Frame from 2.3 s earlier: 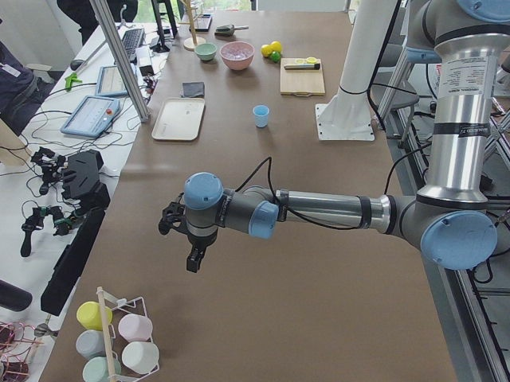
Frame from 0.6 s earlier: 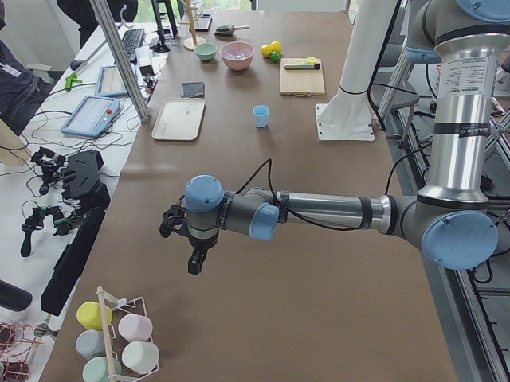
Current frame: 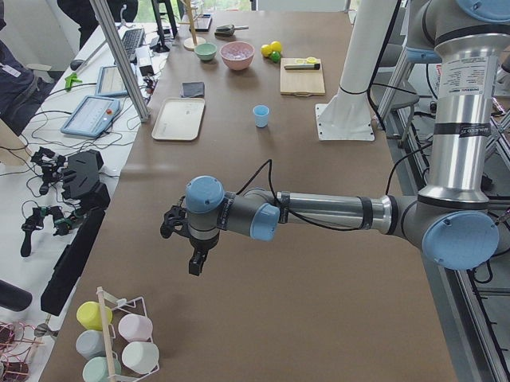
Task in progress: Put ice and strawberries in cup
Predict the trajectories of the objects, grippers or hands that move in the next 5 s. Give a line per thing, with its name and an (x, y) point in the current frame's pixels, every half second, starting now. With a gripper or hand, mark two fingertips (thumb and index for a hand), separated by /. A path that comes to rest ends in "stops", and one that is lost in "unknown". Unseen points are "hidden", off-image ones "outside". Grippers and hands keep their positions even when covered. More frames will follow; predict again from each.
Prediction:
robot's right gripper: (253, 6)/outside (254, 7)/outside (254, 7)/outside (250, 14)/(251, 7) (241, 37)/(243, 30) (241, 52)/(240, 45) (237, 58)/(237, 50) (237, 60)/(236, 53) (241, 64)/(240, 57) (243, 66)/(243, 59) (241, 63)/(241, 60)

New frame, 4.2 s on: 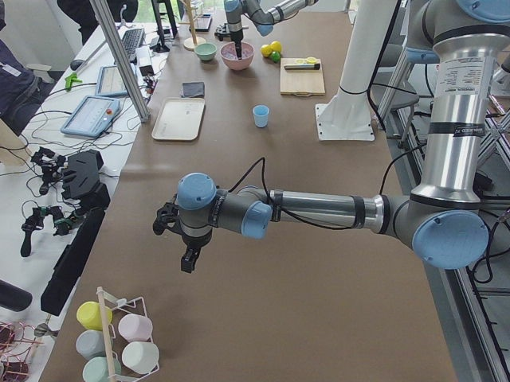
clear ice cube: (239, 58) (237, 56) (236, 53) (239, 60) (249, 77) (258, 95) hidden hidden hidden hidden hidden
robot's right gripper: (243, 66)/(242, 58) (243, 64)/(243, 60) (240, 61)/(240, 58) (236, 54)/(236, 52) (243, 76)/(245, 74) (262, 103)/(263, 101) (258, 107)/(260, 105) (258, 108)/(259, 106) (255, 108)/(258, 102) (245, 82)/(247, 75) (235, 50)/(233, 40)

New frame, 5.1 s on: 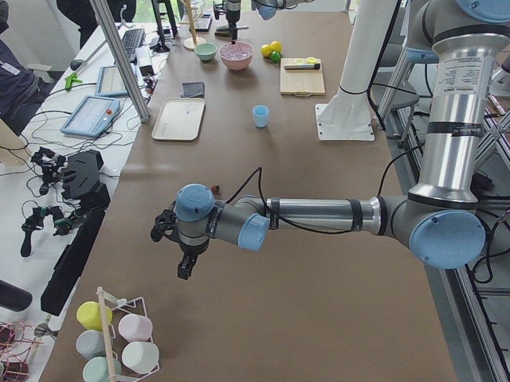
robot's right gripper: (235, 49)/(232, 39) (237, 54)/(234, 44) (241, 62)/(239, 52) (242, 63)/(240, 54) (243, 64)/(240, 55) (242, 64)/(240, 56) (243, 63)/(242, 58) (243, 63)/(242, 59) (239, 54)/(238, 50) (238, 45)/(238, 42) (251, 89)/(253, 87)

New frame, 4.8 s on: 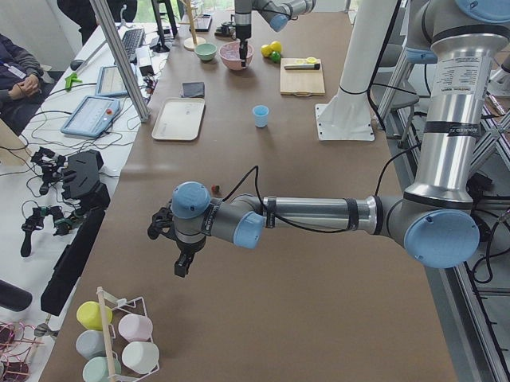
robot's right gripper: (244, 70)/(245, 68) (260, 105)/(261, 102) (259, 110)/(261, 107) (260, 111)/(262, 107) (254, 101)/(258, 94) (230, 56)/(232, 48) (230, 46)/(228, 35) (235, 53)/(232, 44) (238, 56)/(233, 48) stops

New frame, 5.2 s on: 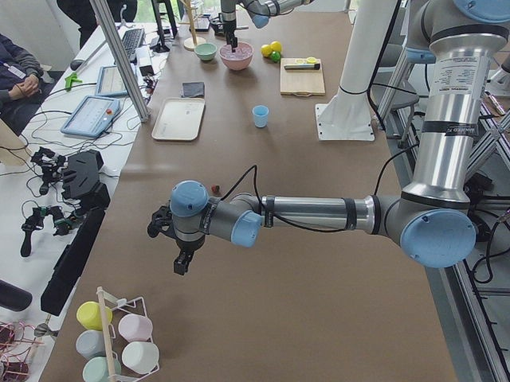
robot's left gripper: (184, 270)/(197, 244) (184, 269)/(197, 244) (183, 268)/(196, 243) (181, 266)/(194, 241) (180, 265)/(194, 240) (181, 265)/(194, 240) (180, 264)/(194, 239) (180, 263)/(193, 239) stops
robot's right gripper: (235, 57)/(230, 50) (232, 63)/(227, 57) (232, 63)/(228, 56) (233, 64)/(229, 58) (233, 65)/(230, 60) (232, 66)/(230, 61) (233, 66)/(230, 62) (231, 63)/(231, 63) (231, 63)/(230, 61) (234, 64)/(230, 56) (235, 64)/(231, 55)

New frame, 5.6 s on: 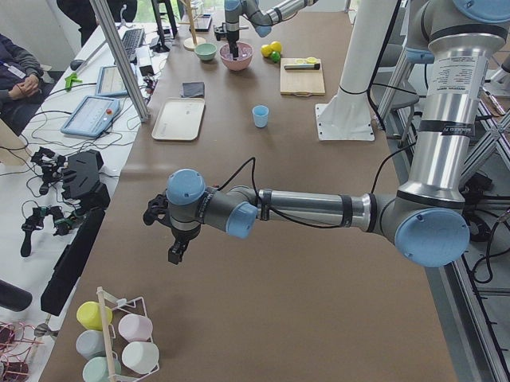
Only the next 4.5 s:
clear ice cube: (235, 58) (235, 58) (236, 53) (237, 47) (241, 50) (247, 72) (254, 94) hidden hidden hidden
hand on the left: (25, 81)/(34, 84) (25, 81)/(34, 84) (30, 85)/(38, 89) (36, 89)/(42, 94) (40, 92)/(45, 97) stops
hand on the right: (25, 79)/(18, 85) (25, 79)/(18, 85) (31, 83)/(24, 89) (37, 88)/(30, 93) (42, 91)/(34, 96) stops
robot's right gripper: (237, 66)/(234, 58) (237, 66)/(234, 61) (236, 66)/(235, 63) (237, 58)/(236, 56) (242, 50)/(241, 47) (258, 88)/(258, 86) (262, 110)/(263, 108) (257, 108)/(258, 106) (260, 110)/(261, 108) (259, 108)/(261, 102)

